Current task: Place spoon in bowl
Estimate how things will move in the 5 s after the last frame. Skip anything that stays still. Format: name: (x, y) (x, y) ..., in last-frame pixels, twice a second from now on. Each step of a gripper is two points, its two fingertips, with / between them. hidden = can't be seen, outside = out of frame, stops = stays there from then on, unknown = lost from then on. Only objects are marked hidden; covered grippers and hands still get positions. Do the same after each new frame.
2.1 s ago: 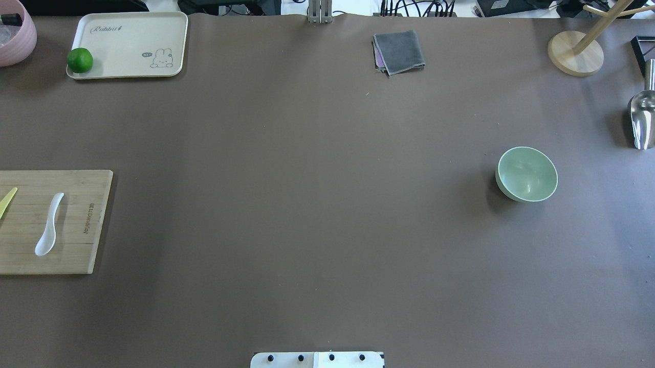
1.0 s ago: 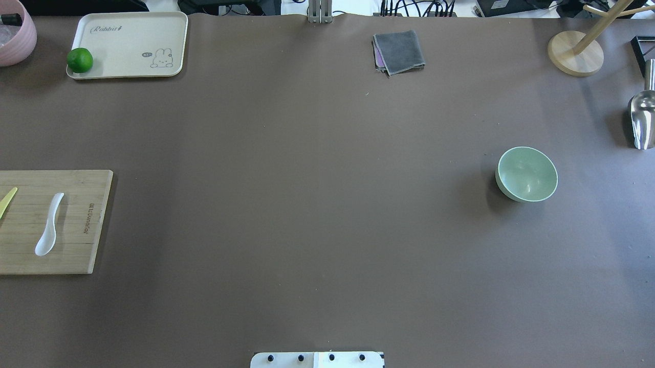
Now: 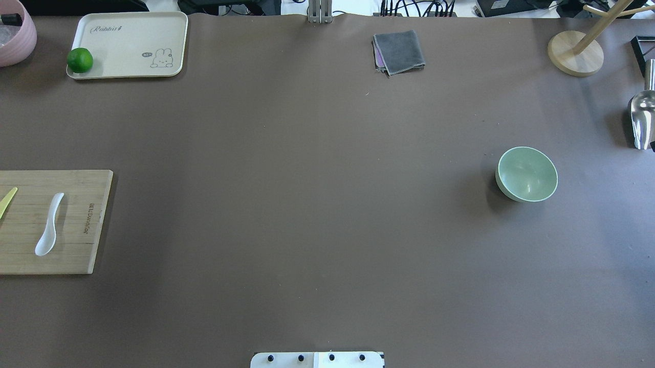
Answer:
light green bowl: (527, 174) (527, 174) (527, 174) (527, 174) (523, 174) (498, 163) (433, 167) (376, 191) (343, 211) (320, 225) (310, 235)
white ceramic spoon: (49, 225) (49, 225) (49, 225) (49, 225) (49, 225) (49, 225) (49, 225) (49, 226) (85, 214) (139, 196) (227, 188)
robot's left gripper: outside outside/(19, 183) (7, 188)/(44, 188) (17, 193)/(54, 193) (22, 204)/(58, 205) (27, 214)/(62, 216) (36, 215)/(65, 217) (48, 215)/(63, 216) (58, 212)/(64, 212) (124, 182)/(130, 181) (225, 176)/(231, 174)
robot's right gripper: (652, 147)/outside (599, 154)/(632, 151) (549, 165)/(583, 163) (533, 174)/(563, 171) (536, 176)/(547, 175) (518, 166)/(520, 166) (458, 171)/(460, 171) (400, 199)/(402, 199) (364, 222)/(366, 223) (342, 237)/(344, 237) (335, 226)/(352, 230)

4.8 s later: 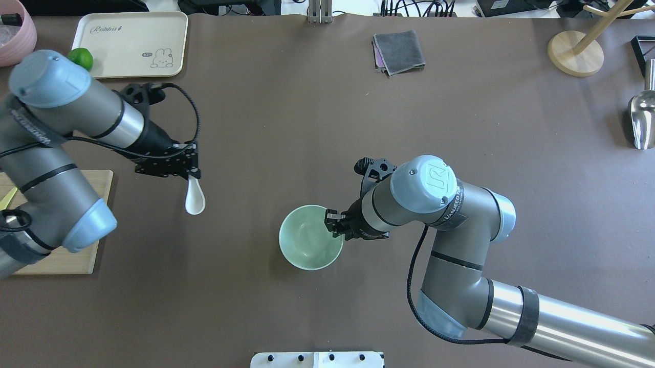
white ceramic spoon: (194, 186) (269, 192) (308, 213) (308, 222) stops
robot's left gripper: (188, 176)/(194, 174) (269, 178)/(275, 176) (283, 189)/(307, 180) (213, 175)/(253, 164) (106, 159)/(146, 161) outside/(10, 158) outside outside outside outside outside
robot's right gripper: (336, 235)/(343, 236) (361, 201)/(397, 212) (437, 179)/(473, 189) (485, 163)/(519, 172) (573, 159)/(607, 158) (636, 152)/outside outside outside outside outside outside

